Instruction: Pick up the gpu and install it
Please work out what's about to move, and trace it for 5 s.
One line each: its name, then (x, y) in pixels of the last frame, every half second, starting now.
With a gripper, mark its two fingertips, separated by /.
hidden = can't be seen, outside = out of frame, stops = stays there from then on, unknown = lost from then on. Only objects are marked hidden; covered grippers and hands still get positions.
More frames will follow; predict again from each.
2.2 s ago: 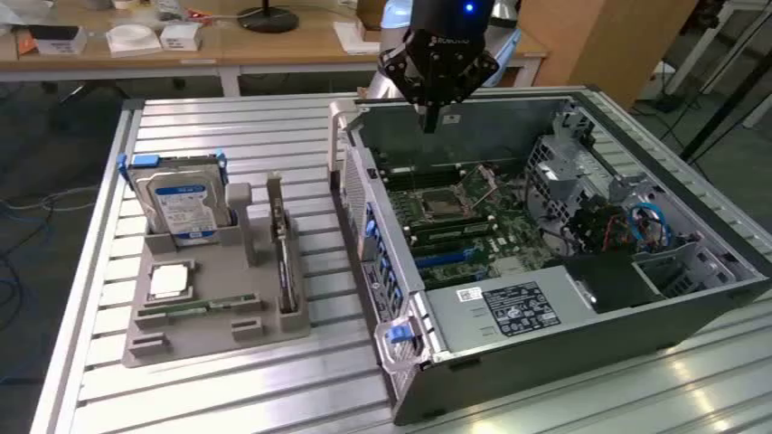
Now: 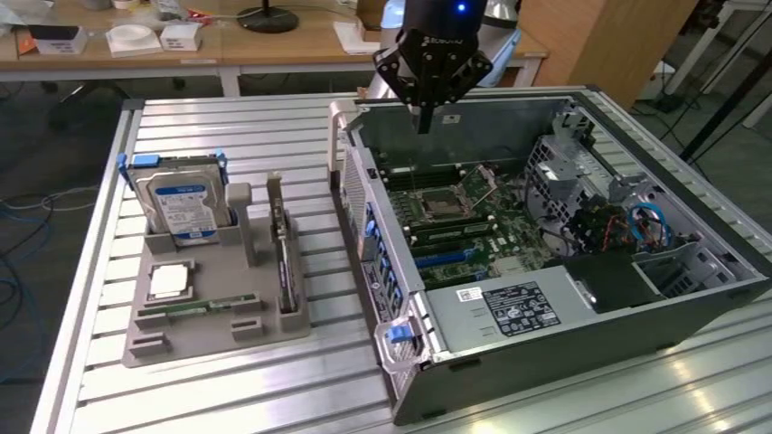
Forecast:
gripper: (421, 128)/(421, 128) (419, 128)/(419, 129) (418, 129)/(417, 129) (415, 129)/(415, 129) (413, 129)/(412, 129) (410, 129)/(409, 129) (407, 130)/(407, 130) (405, 130)/(405, 130) (403, 130)/(402, 130) stops

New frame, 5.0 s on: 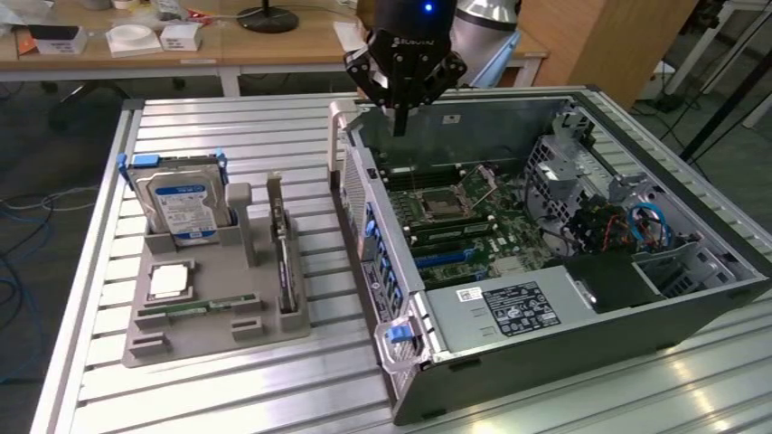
gripper: (397, 131)/(397, 131) (395, 131)/(394, 131) (393, 131)/(393, 131) (391, 132)/(391, 132) (389, 132)/(389, 132) (387, 132)/(387, 132) (386, 132)/(385, 132) (384, 132)/(383, 132) (381, 133)/(381, 133) (378, 133)/(377, 133) (375, 133)/(374, 133)

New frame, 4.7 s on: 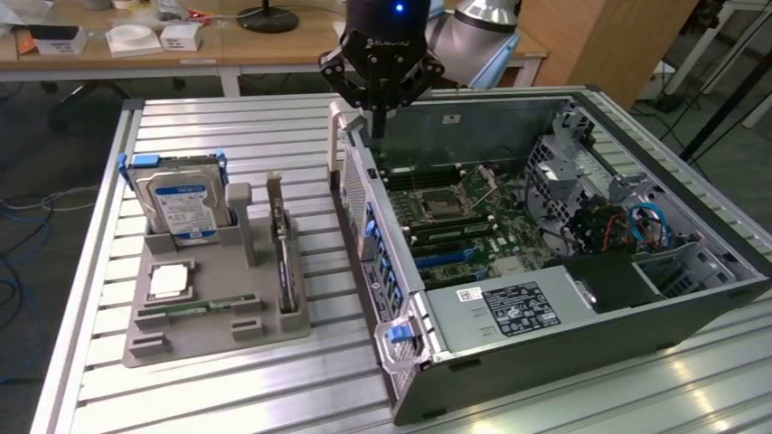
gripper: (376, 133)/(376, 133) (373, 133)/(373, 133) (370, 134)/(369, 134) (368, 134)/(367, 134) (366, 134)/(365, 134) (363, 135)/(363, 135) (360, 135)/(360, 135) (357, 135)/(357, 135) (354, 136)/(354, 136) (351, 136)/(350, 136) (348, 136)/(347, 136)

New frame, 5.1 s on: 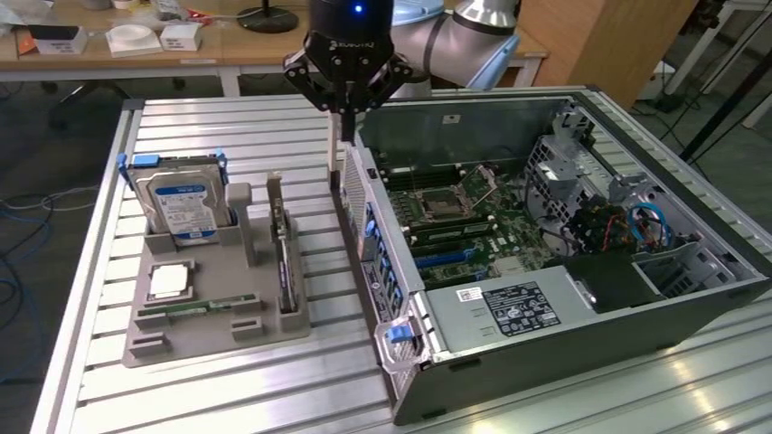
gripper: (347, 136)/(347, 136) (344, 137)/(344, 137) (341, 137)/(340, 137) (335, 138)/(335, 138) (330, 138)/(329, 138) (324, 139)/(323, 139) (319, 139)/(318, 139) (314, 139)/(314, 139) (310, 140)/(309, 140) (306, 140)/(305, 140) (301, 140)/(301, 140)

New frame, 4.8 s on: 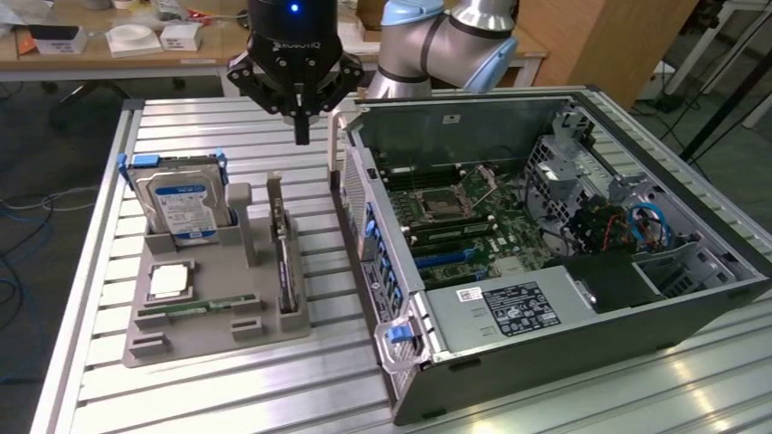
gripper: (303, 140)/(303, 140) (299, 141)/(298, 141) (294, 141)/(294, 141) (291, 141)/(290, 141) (287, 141)/(287, 141) (286, 141)/(285, 142) (286, 141)/(286, 142) (286, 141)/(286, 142) (294, 141)/(277, 142) (301, 140)/(271, 142) (301, 140)/(271, 142)

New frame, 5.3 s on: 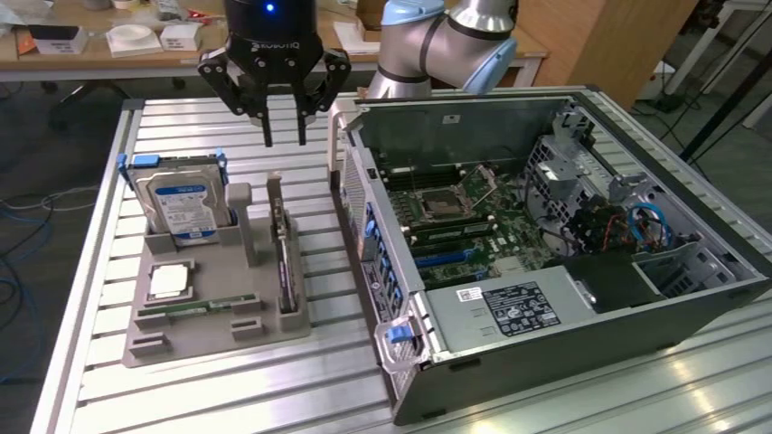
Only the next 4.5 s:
gripper: (301, 140)/(271, 142) (301, 140)/(271, 142) (301, 140)/(271, 142) (300, 141)/(271, 142) (299, 142)/(269, 143) (299, 146)/(269, 148) (300, 154)/(270, 156) (301, 162)/(271, 164) (302, 168)/(272, 170) (303, 174)/(272, 176)

